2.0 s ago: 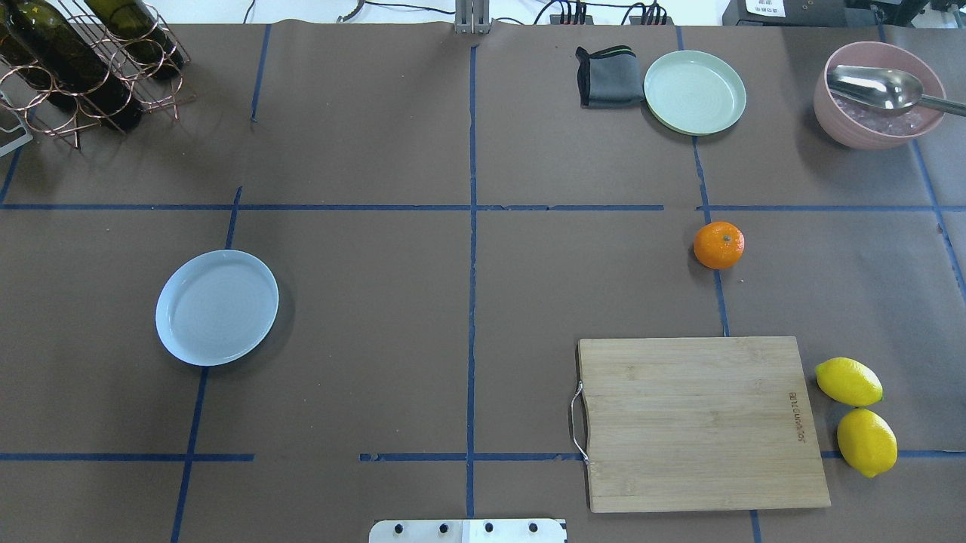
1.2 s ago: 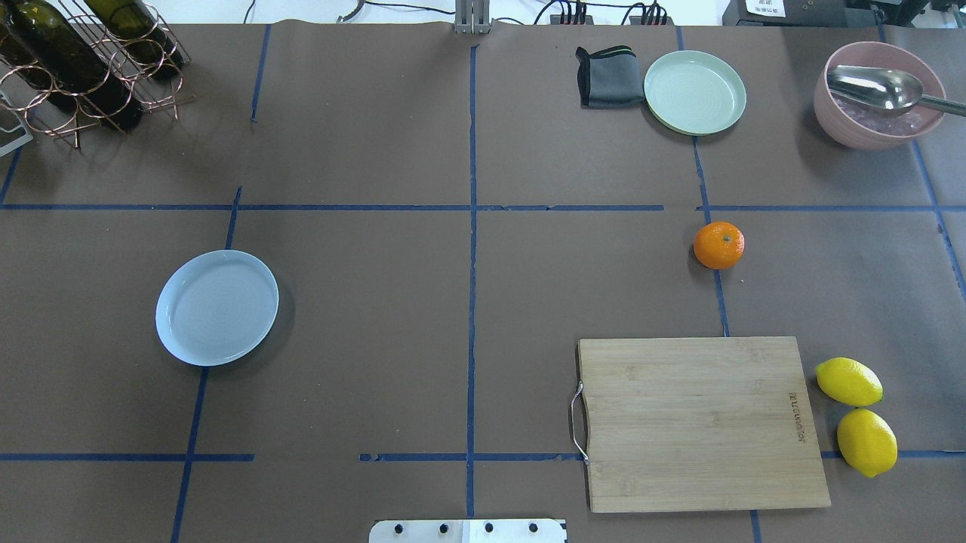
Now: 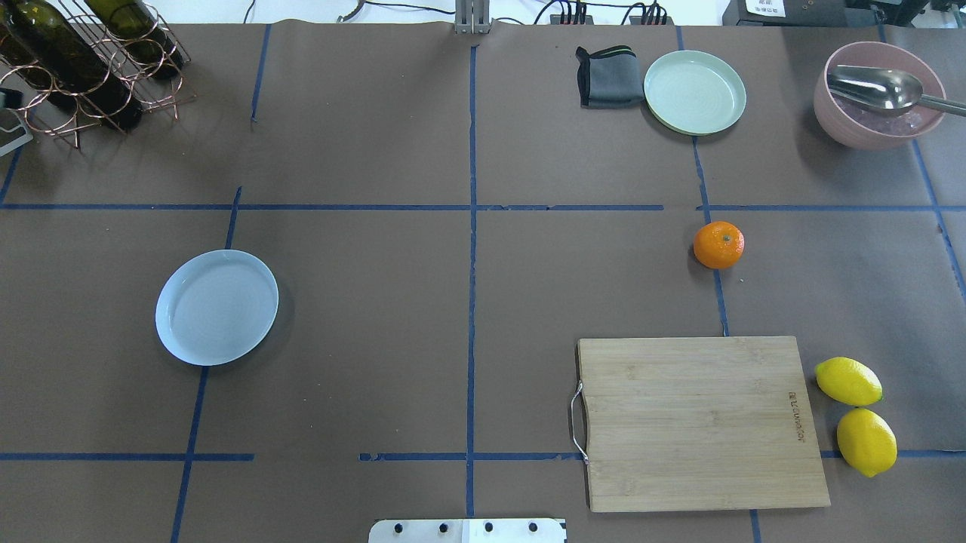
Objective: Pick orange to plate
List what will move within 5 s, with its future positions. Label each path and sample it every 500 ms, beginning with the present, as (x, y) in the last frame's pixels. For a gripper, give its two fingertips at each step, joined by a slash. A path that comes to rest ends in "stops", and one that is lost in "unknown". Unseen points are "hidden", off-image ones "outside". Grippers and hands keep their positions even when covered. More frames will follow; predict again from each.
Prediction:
light blue plate: (217, 308) (217, 308) (217, 308) (217, 308) (239, 307) (299, 273) (391, 242) (456, 254) (472, 276) stops
robot's left gripper: (62, 133)/(110, 153) (151, 243)/(201, 251) (147, 274)/(188, 278) (170, 291)/(191, 294) (196, 293)/(198, 293) (260, 246)/(262, 246) (367, 228)/(368, 228) (414, 264)/(416, 264) (413, 279)/(433, 279) (324, 219)/(378, 235) (117, 122)/(172, 151)

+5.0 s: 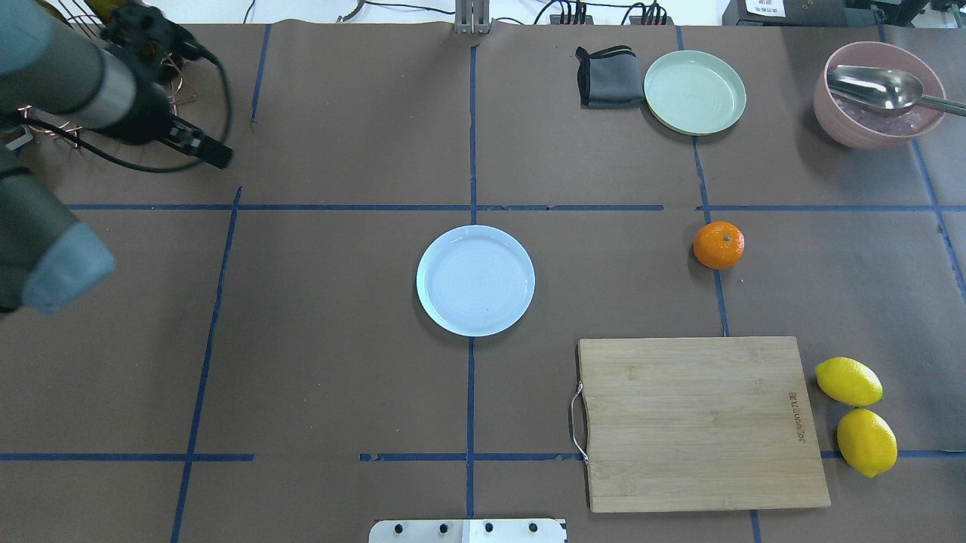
orange: (719, 244) (719, 244) (719, 244) (719, 244) (719, 244) (719, 244) (719, 244) (719, 244) (719, 244) (640, 232) (515, 238)
robot's left gripper: (125, 123)/(180, 152) outside outside outside outside outside outside outside outside outside outside
robot's right gripper: outside outside outside outside (851, 186)/(904, 172) (721, 202)/(772, 190) (700, 224)/(750, 211) (693, 243)/(742, 228) (692, 248)/(732, 236) (619, 223)/(661, 218) (496, 234)/(541, 234)

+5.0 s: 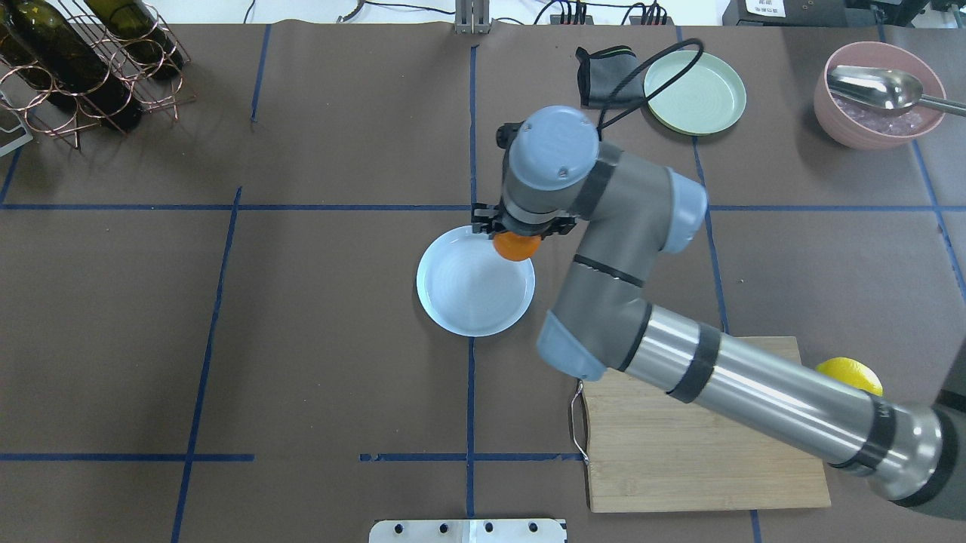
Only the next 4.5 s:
orange: (516, 237) (474, 263) stops
robot's right gripper: (500, 233)/(545, 233) (453, 259)/(497, 259) (449, 261)/(502, 260) (510, 189)/(568, 188) (731, 127)/(789, 113) outside outside outside stops

